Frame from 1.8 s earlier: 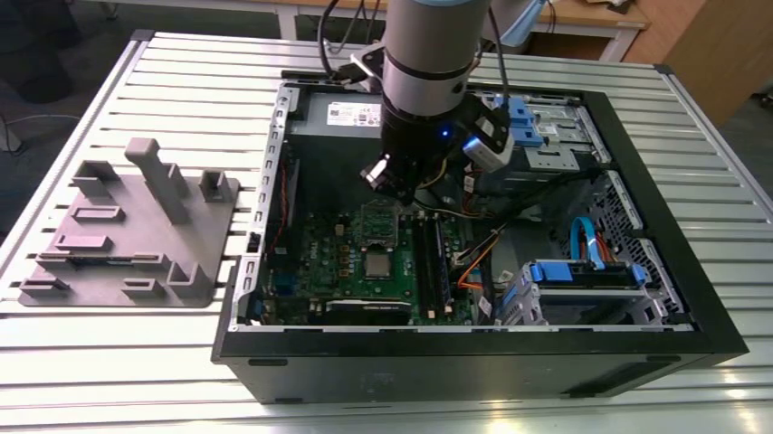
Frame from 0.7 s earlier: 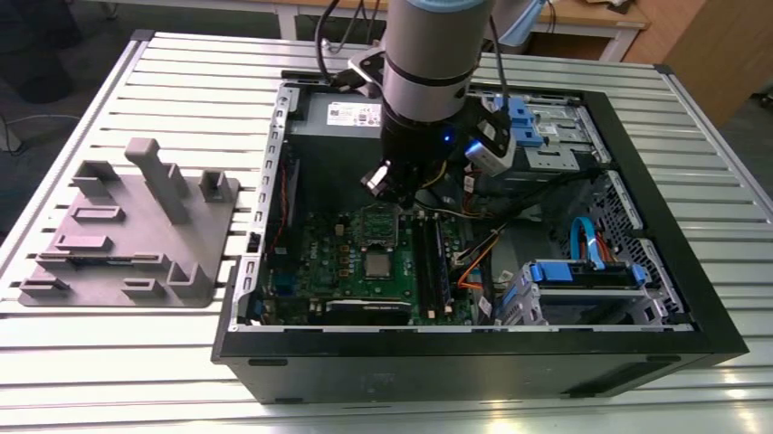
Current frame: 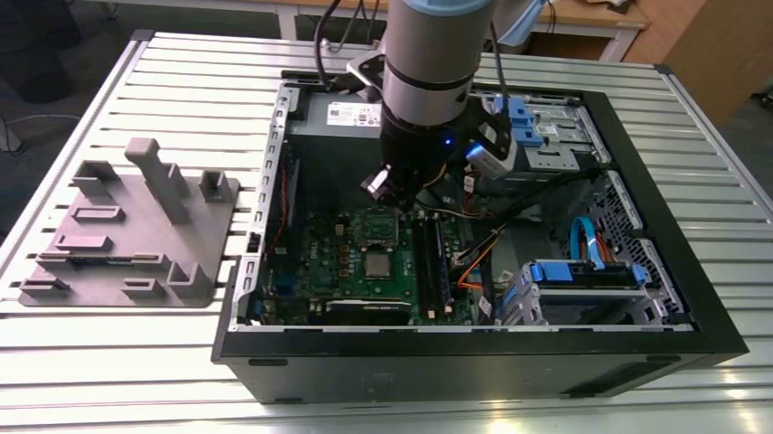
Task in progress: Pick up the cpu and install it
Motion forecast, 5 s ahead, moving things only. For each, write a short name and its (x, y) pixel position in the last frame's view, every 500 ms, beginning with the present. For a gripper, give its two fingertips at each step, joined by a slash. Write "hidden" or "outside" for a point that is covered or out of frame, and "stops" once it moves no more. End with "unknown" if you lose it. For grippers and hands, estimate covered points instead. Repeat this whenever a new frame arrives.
metal CPU socket cover: (379, 222) (379, 223) (379, 226) (379, 229) (379, 232) (379, 250) (378, 265) stops
gripper: (407, 215)/(407, 215) (407, 218)/(407, 218) (408, 221)/(407, 222) (408, 225)/(407, 225) (408, 229)/(408, 229) (408, 232)/(408, 233) (408, 235)/(408, 236) stops

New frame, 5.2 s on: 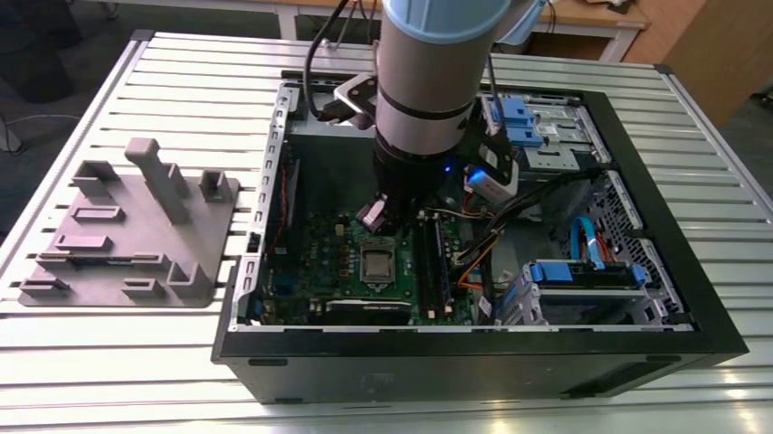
gripper: (404, 240)/(404, 241) (402, 246)/(402, 246) (400, 251)/(399, 251) (392, 252)/(391, 252) (390, 253)/(390, 253) (388, 253)/(387, 253) (388, 252)/(388, 252) (388, 252)/(388, 252) stops

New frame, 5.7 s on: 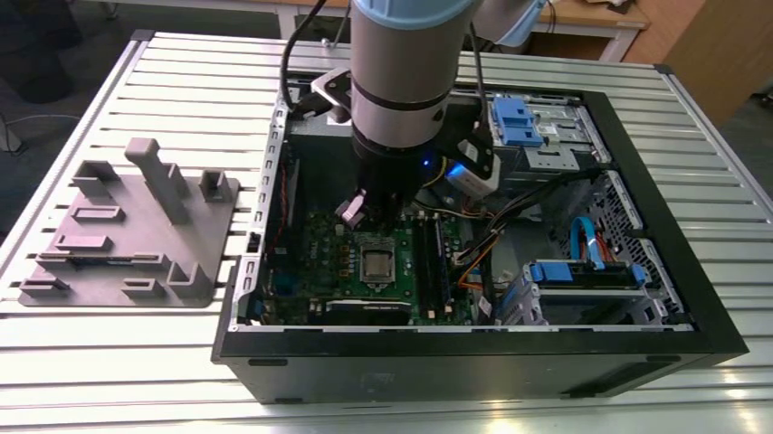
gripper: (388, 238)/(388, 239) (387, 232)/(387, 232) (387, 226)/(387, 226) (387, 221)/(386, 222) (386, 219)/(386, 219) (386, 217)/(386, 217) (386, 215)/(386, 215) (386, 209)/(386, 209) (386, 206)/(386, 206) (386, 209)/(386, 210) (386, 213)/(386, 214)

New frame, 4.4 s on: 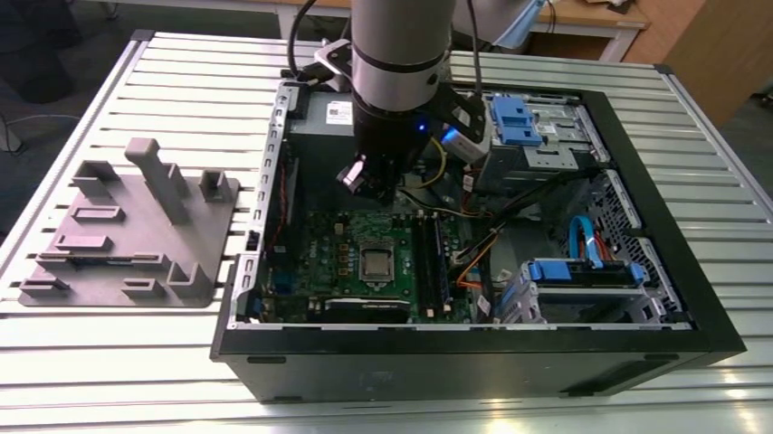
gripper: (386, 208)/(386, 208) (386, 213)/(386, 213) (387, 218)/(386, 218) (387, 221)/(387, 221) (395, 221)/(395, 221) (399, 221)/(398, 221) (399, 221)/(399, 221) (400, 221)/(399, 221) (399, 215)/(399, 215) (399, 208)/(399, 208) (399, 204)/(399, 204)

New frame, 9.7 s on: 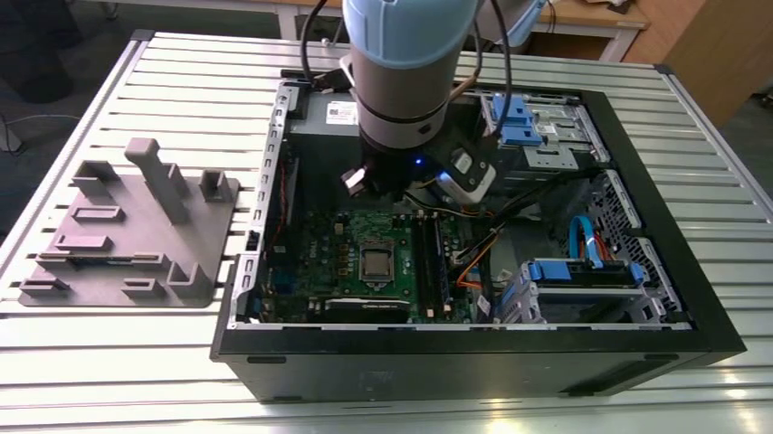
gripper: (398, 203)/(398, 204) (399, 210)/(399, 210) (401, 216)/(400, 216) (402, 222)/(401, 222) (403, 229)/(402, 229) (404, 235)/(403, 235) (404, 235)/(403, 235) (403, 237)/(403, 237) (403, 241)/(403, 241) (403, 246)/(402, 246) (403, 250)/(402, 250)

